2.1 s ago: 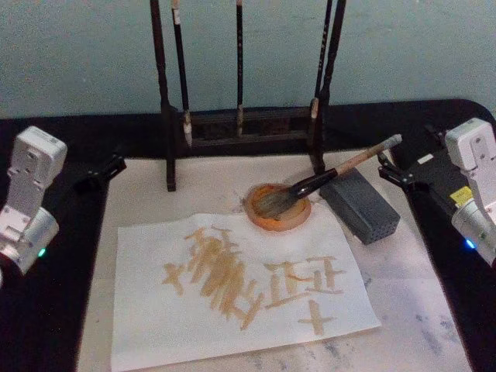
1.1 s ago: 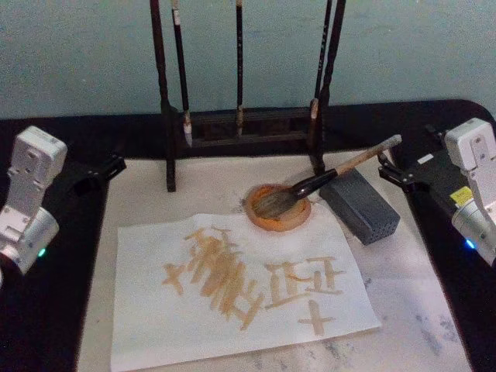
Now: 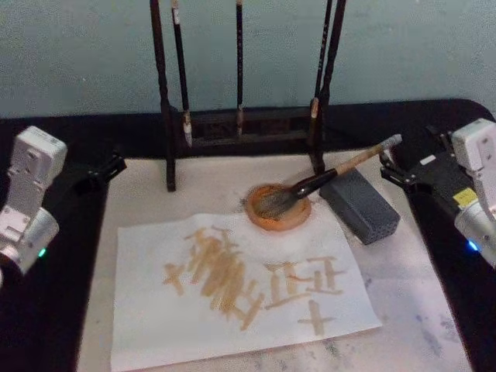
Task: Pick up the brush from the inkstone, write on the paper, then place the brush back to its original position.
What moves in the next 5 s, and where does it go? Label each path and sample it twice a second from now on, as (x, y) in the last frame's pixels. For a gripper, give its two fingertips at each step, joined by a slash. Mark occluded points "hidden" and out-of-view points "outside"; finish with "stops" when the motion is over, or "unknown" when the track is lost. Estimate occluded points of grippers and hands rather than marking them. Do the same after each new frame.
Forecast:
robot's right gripper: (384, 158)/(429, 134) (387, 160)/(431, 142) (384, 166)/(419, 160) (390, 160)/(417, 163) (391, 156)/(416, 163) (386, 151)/(411, 159) (374, 146)/(397, 153) (367, 142)/(390, 149) (367, 142)/(389, 149) (372, 143)/(384, 147) (375, 144)/(383, 146)

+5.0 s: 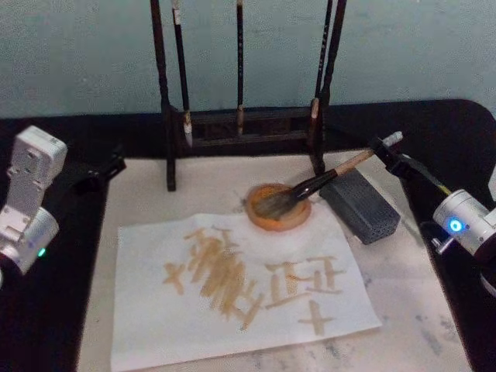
large calligraphy brush: (323, 177) (322, 177) (317, 174) (312, 169) (311, 162) (293, 168) (276, 187) (260, 209) (243, 231) (272, 231) (301, 230)
robot's right gripper: (375, 144)/(383, 146) (375, 143)/(382, 145) (363, 135)/(368, 135) (352, 128)/(357, 127) (351, 114)/(357, 112) (327, 119)/(333, 114) (264, 167)/(270, 158) (232, 194)/(237, 183) (252, 191)/(257, 181) (296, 195)/(302, 187) (333, 191)/(338, 184)

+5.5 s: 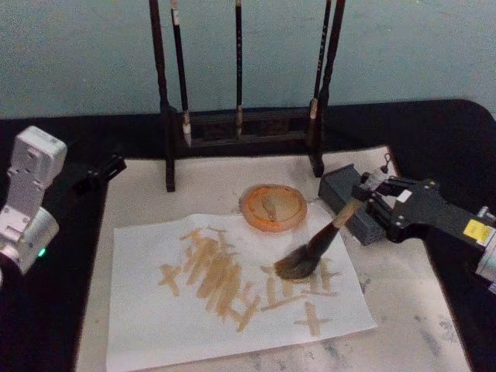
large calligraphy brush: (329, 230) (341, 215) (309, 213) (263, 231) (254, 248) (277, 243) (308, 229) (316, 223) (287, 229) (258, 235) (260, 236)
robot's right gripper: (358, 190)/(364, 183) (377, 175)/(383, 169) (338, 173)/(345, 164) (276, 199)/(282, 190) (277, 209)/(282, 202) (310, 202)/(315, 195) (348, 198)/(353, 192) (364, 169)/(370, 162) (320, 164)/(325, 156) (273, 195)/(278, 188) (286, 197)/(291, 190)

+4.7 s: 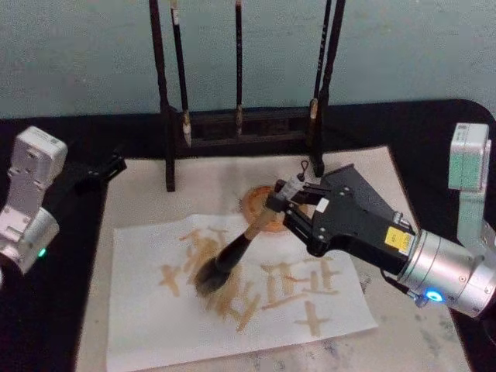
large calligraphy brush: (246, 238) (270, 235) (298, 231) (315, 215) (308, 188) (307, 174) (318, 163) (320, 168) (321, 171) stops
robot's right gripper: (273, 199)/(279, 191) (295, 196)/(300, 189) (330, 191)/(335, 185) (354, 179)/(359, 173) (349, 144)/(354, 139) (350, 129)/(353, 126) (366, 118)/(369, 117) (369, 126)/(372, 126) (370, 131)/(373, 131) (373, 133)/(376, 133) (372, 137)/(376, 137)

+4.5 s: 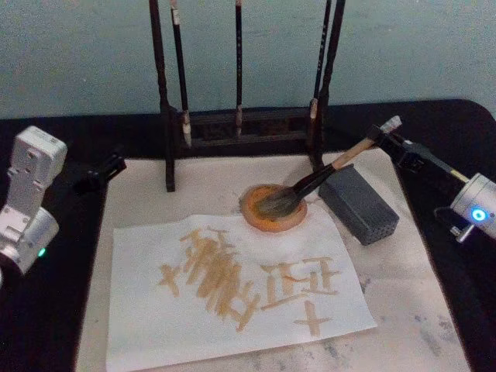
large calligraphy brush: (322, 172) (323, 173) (325, 174) (326, 175) (327, 178) (329, 186) (331, 195) (332, 202) stops
robot's right gripper: (373, 133)/(376, 133) (372, 137)/(376, 137) (366, 136)/(378, 136) (367, 139)/(389, 136) (370, 139)/(395, 133) (371, 148)/(399, 141) (380, 153)/(410, 144) (393, 154)/(423, 146) (403, 156)/(435, 143) (399, 159)/(438, 134) (347, 200)/(386, 158)

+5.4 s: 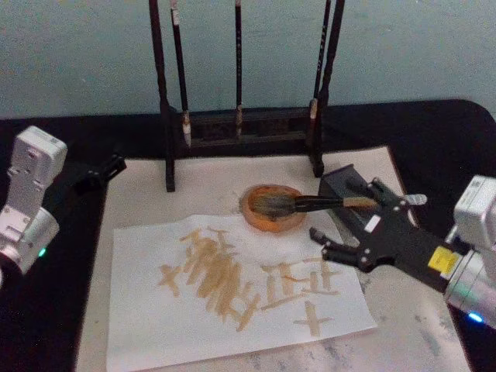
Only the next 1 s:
robot's right gripper: (314, 234)/(350, 186) (292, 264)/(326, 214) (293, 263)/(326, 213)

